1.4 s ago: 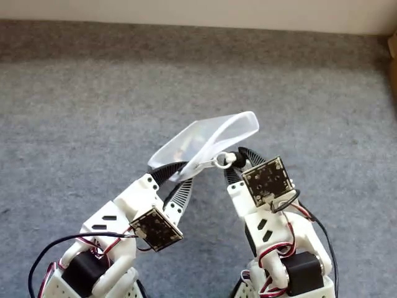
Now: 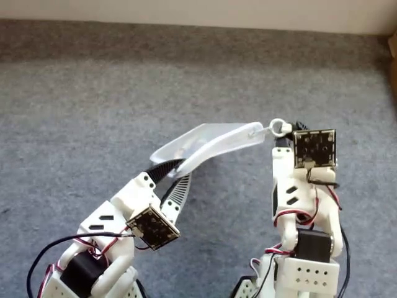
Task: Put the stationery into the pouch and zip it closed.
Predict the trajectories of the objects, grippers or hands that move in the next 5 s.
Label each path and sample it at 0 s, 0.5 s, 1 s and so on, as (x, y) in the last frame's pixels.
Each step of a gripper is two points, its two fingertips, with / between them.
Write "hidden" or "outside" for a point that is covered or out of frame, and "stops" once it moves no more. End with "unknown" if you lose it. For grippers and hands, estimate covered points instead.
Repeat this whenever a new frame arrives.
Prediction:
clear zippered stationery pouch: (203, 144) (203, 145) (199, 138) (197, 135) (201, 141) (206, 149) (206, 157) (204, 170) (200, 197) stops
left gripper: (185, 159)/(190, 163) (185, 159)/(190, 163) (179, 154)/(185, 159) (176, 152)/(182, 157) (176, 153)/(187, 165) (177, 156)/(196, 180) (178, 162)/(200, 194) (170, 168)/(205, 201) (155, 163)/(184, 188) (135, 148)/(136, 151) (99, 168)/(103, 169)
right gripper: (288, 125)/(297, 122) (289, 125)/(305, 122) (262, 143)/(293, 133) (251, 157)/(289, 145) (251, 161)/(294, 148) (252, 161)/(295, 148) (252, 159)/(276, 149) (252, 159)/(276, 149) (253, 158)/(272, 151) (256, 158)/(262, 156) (254, 185)/(259, 183)

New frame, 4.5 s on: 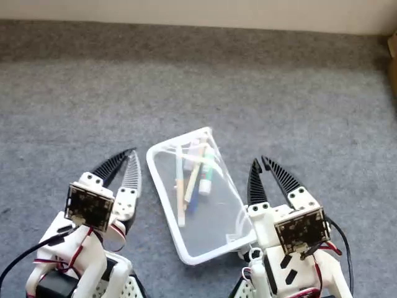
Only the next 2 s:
left gripper: (135, 148)/(136, 151) (99, 168)/(103, 169) (109, 184)/(112, 186) (112, 189)/(115, 191) (115, 194)/(118, 195)
right gripper: (256, 158)/(262, 156) (254, 185)/(259, 183) (250, 191)/(254, 190) (249, 196)/(253, 195) (248, 202)/(253, 200)

